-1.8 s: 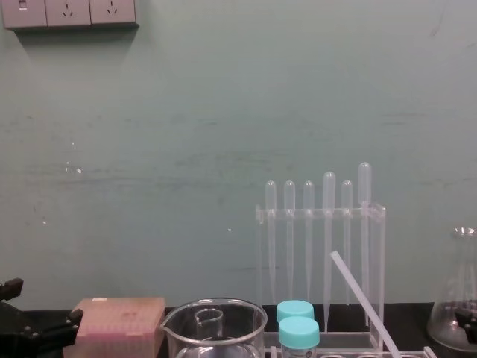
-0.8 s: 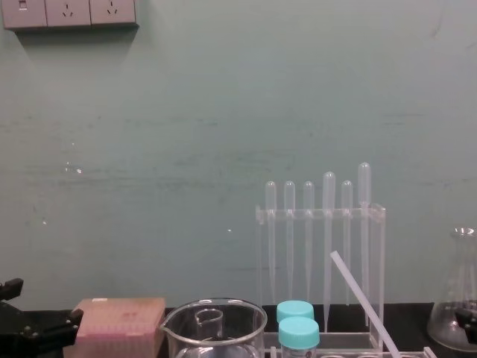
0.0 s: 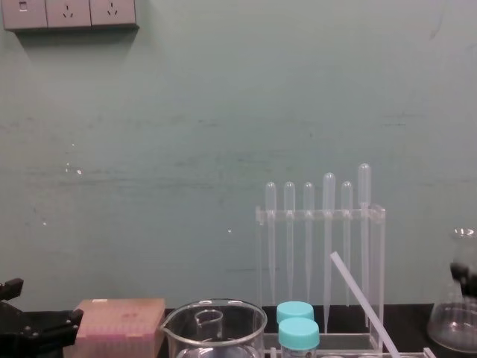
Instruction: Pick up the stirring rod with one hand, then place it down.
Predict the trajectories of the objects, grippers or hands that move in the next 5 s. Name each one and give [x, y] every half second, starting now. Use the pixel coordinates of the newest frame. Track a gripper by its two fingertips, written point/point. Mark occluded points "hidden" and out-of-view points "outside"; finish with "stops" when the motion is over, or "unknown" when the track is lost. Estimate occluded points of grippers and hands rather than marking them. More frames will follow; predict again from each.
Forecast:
white plastic stirring rod: [382, 332] [382, 332] [382, 332] [382, 332] [382, 332] [382, 331] [385, 312] [392, 275] [401, 251] [409, 227] [409, 225]
right black gripper: [464, 287]/[453, 271] [370, 217]/[420, 172] [326, 294]/[361, 268] [326, 304]/[362, 280] [330, 300]/[356, 281] [338, 295]/[354, 284] [348, 270]/[358, 265] [357, 224]/[368, 220] [372, 192]/[384, 188] [388, 160]/[399, 157] [388, 158]/[399, 155]

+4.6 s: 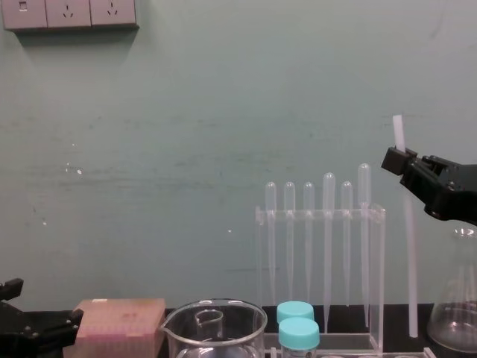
white plastic stirring rod: [409, 226] [408, 225] [408, 223] [408, 223] [408, 223] [408, 223] [408, 223] [409, 224] [412, 231] [409, 257] [398, 287]
right black gripper: [388, 160]/[399, 156] [388, 158]/[399, 154] [388, 157]/[399, 153] [388, 157]/[399, 153] [388, 157]/[399, 153] [388, 157]/[399, 153] [388, 157]/[399, 153] [388, 157]/[399, 153] [388, 165]/[399, 161] [381, 195]/[393, 191] [368, 227]/[380, 223]

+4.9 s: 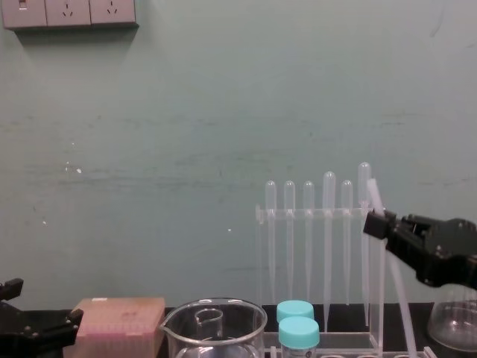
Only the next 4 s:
white plastic stirring rod: [399, 284] [395, 299] [391, 314] [388, 324] [386, 327] [384, 331] stops
right black gripper: [369, 224]/[381, 219] [363, 242]/[375, 237] [358, 259]/[370, 254] [359, 256]/[376, 249] [369, 220]/[400, 209] [380, 184]/[424, 170] [422, 226]/[441, 213] [462, 274]/[453, 263] [462, 271]/[452, 261]

